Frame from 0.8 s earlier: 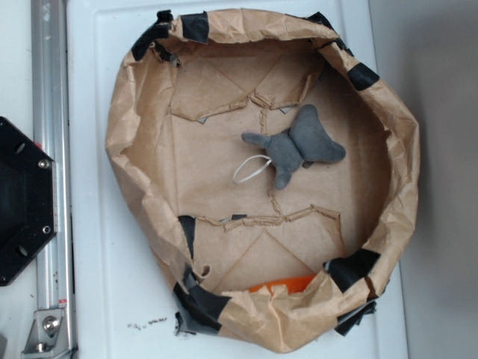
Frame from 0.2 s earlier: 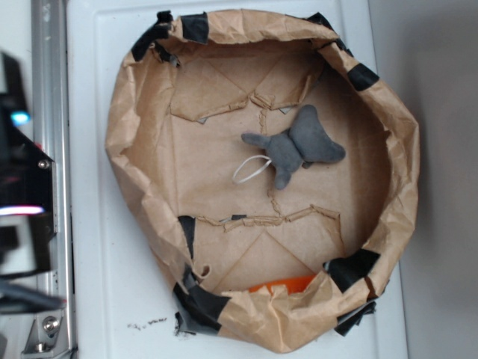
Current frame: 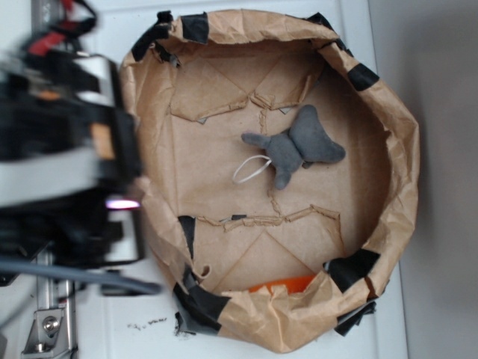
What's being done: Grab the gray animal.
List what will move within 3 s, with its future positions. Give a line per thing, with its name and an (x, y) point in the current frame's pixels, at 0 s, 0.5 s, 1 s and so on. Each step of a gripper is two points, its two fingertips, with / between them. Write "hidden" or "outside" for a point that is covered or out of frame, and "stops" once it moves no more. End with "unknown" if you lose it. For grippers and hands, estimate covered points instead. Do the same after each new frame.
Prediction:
gray plush animal: (299, 146) (299, 146) (299, 146) (290, 155) (282, 153) (264, 136) (240, 123)
robot's right gripper: (110, 112)/(123, 222) (235, 107)/(254, 184) (277, 98)/(311, 160) (285, 136)/(309, 189) (285, 124)/(304, 181) (258, 95)/(279, 163) (226, 93)/(250, 166)

